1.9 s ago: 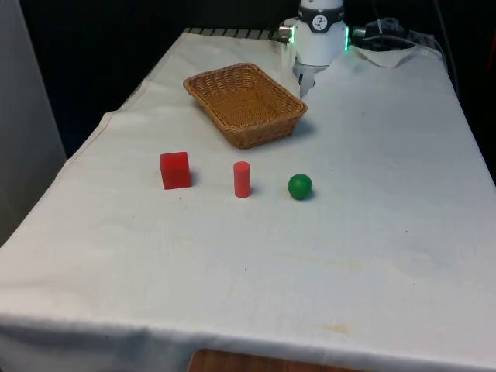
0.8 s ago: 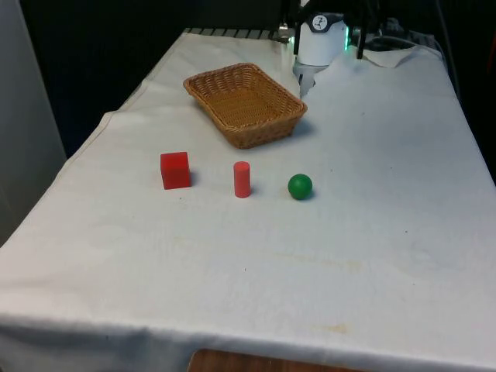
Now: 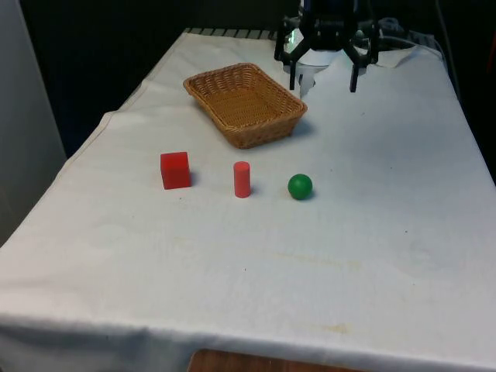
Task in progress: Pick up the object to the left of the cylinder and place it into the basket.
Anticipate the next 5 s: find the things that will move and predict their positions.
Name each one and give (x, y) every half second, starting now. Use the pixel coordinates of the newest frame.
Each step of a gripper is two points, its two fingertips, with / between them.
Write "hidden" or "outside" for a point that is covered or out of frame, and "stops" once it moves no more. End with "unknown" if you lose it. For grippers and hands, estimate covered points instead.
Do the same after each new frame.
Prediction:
black robot gripper: (291, 88)/(353, 91) (292, 110)/(352, 112) (290, 129)/(348, 131) (288, 143)/(344, 145) (286, 155)/(342, 157) (284, 167)/(339, 170) (281, 176)/(335, 180) (277, 186)/(330, 190) (275, 192)/(328, 197) (275, 193)/(328, 198) (292, 197)/(321, 199)

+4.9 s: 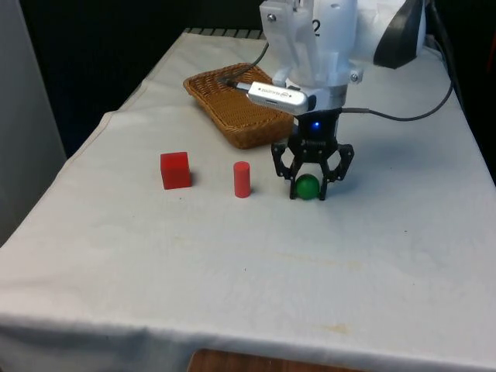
green ball: (307, 187) (306, 184) (307, 160) (306, 135) (303, 118) (298, 105) (292, 94) (286, 87) (280, 86) (275, 86) (269, 86)
black robot gripper: (292, 198)/(322, 199) (291, 195)/(320, 196) (292, 172)/(322, 174) (291, 148)/(322, 149) (289, 133)/(319, 130) (284, 119)/(313, 117) (280, 108)/(307, 105) (274, 101)/(301, 97) (269, 100)/(296, 96) (264, 99)/(290, 95) (259, 98)/(283, 95)

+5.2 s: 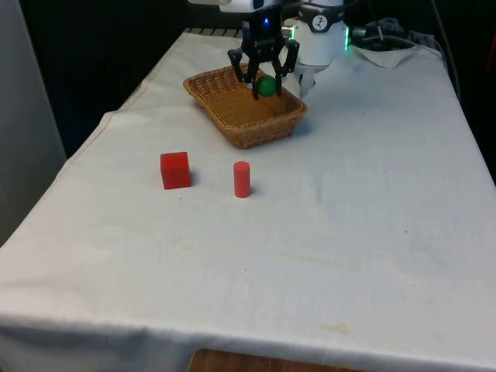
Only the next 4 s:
green ball: (267, 86) (259, 90) (251, 94) (243, 98) (238, 110) (228, 115) stops
black robot gripper: (257, 98)/(280, 95) (248, 102)/(271, 99) (240, 105)/(262, 103) (232, 109)/(253, 107) (222, 105)/(261, 101) (221, 104)/(263, 101) (222, 103)/(266, 100) (226, 100)/(272, 99) (229, 98)/(277, 98)

